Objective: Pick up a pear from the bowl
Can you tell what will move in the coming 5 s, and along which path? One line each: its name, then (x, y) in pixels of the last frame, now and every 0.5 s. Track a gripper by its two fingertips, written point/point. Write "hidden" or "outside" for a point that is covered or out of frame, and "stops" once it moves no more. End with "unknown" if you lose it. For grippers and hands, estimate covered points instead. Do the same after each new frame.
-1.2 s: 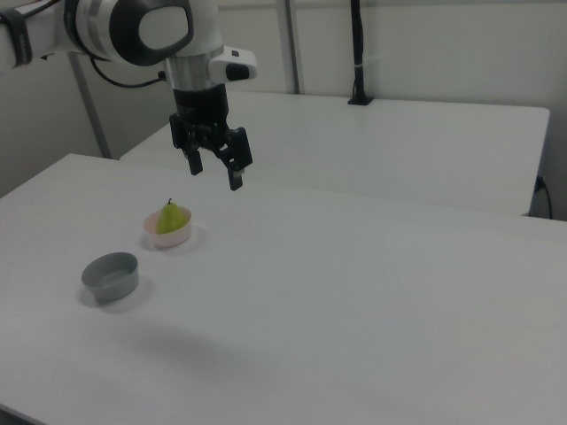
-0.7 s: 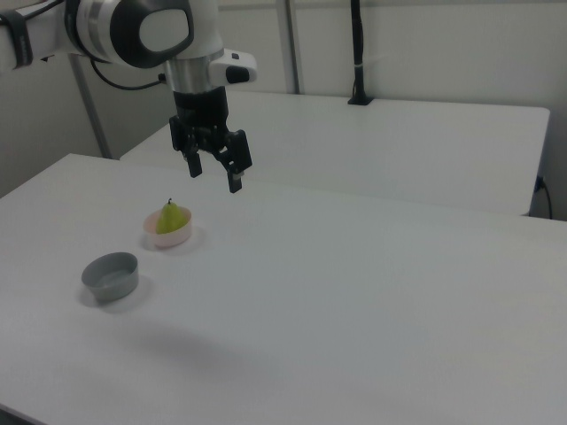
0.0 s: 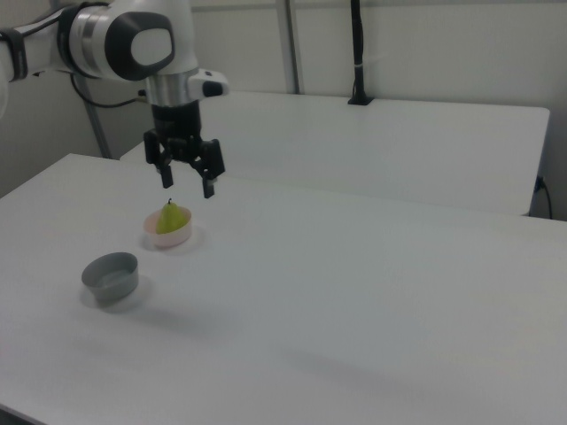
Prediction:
green pear: (172, 221) (172, 221) (172, 221) (172, 221) (172, 221) (172, 221) (172, 221) (178, 208) (188, 186) (209, 192) (228, 220)
gripper: (208, 197)/(171, 188) (173, 176)/(141, 167) (160, 181)/(134, 168) (172, 205)/(146, 195) (180, 221)/(154, 214) (182, 226)/(158, 221) (182, 228)/(163, 225) (177, 202)/(158, 198) (185, 177)/(164, 172) (230, 187)/(205, 182) (241, 240)/(215, 236)

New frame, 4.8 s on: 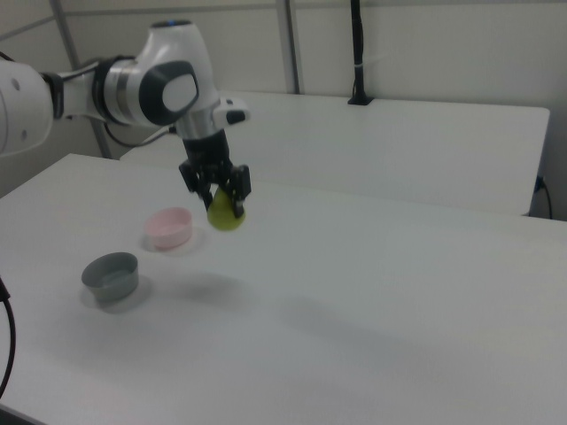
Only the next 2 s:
green pear: (226, 210) (230, 232) (233, 255) (237, 274) (238, 274)
gripper: (240, 213)/(214, 209) (247, 255)/(222, 251) (250, 267)/(225, 263) (257, 268)/(222, 263) (259, 253)/(224, 249)

